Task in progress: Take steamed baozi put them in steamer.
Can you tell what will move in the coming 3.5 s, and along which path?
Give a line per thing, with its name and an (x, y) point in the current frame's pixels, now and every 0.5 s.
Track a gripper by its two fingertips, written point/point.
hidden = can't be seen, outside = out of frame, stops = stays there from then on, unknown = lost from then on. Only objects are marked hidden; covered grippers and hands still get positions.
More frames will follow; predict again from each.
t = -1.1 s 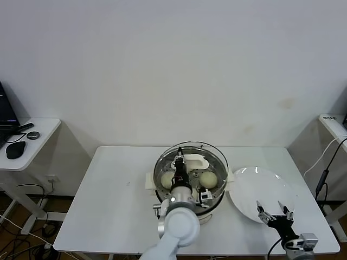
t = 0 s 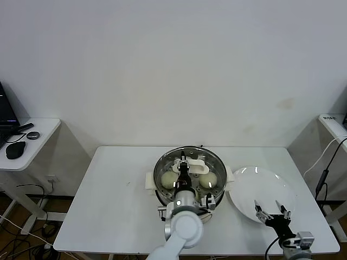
robot's left gripper: (184, 152)/(184, 154) (183, 153)/(184, 155) (183, 153)/(183, 155) (184, 153)/(184, 155) (185, 154)/(185, 157) (186, 156)/(188, 169) (161, 154)/(171, 171) (117, 165)/(140, 178)

